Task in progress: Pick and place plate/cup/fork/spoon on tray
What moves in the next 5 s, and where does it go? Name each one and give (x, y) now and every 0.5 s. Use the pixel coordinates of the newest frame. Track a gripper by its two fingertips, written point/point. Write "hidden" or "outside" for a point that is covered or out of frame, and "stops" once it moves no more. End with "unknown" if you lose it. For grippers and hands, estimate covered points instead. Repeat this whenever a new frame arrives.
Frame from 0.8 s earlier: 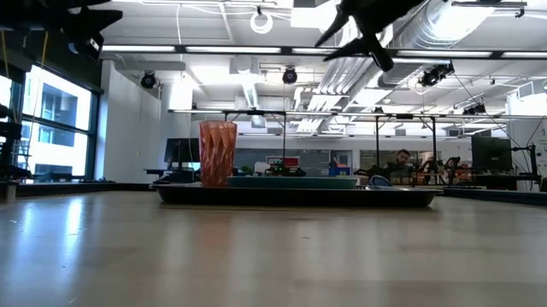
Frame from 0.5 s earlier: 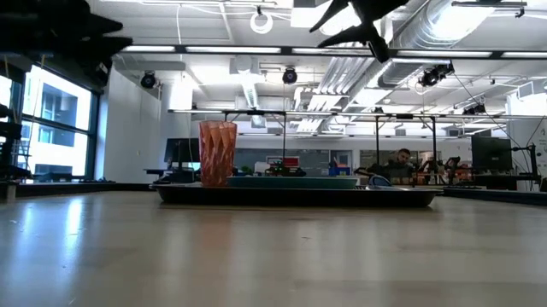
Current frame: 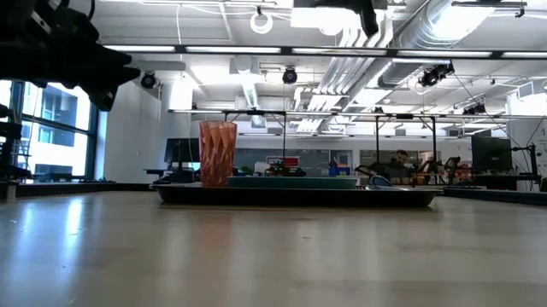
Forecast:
robot's right gripper: outside/(310, 8) outside outside (438, 3)/(427, 18) (453, 25)/(439, 40) (459, 45)/(444, 59) (456, 57)/(443, 72) stops

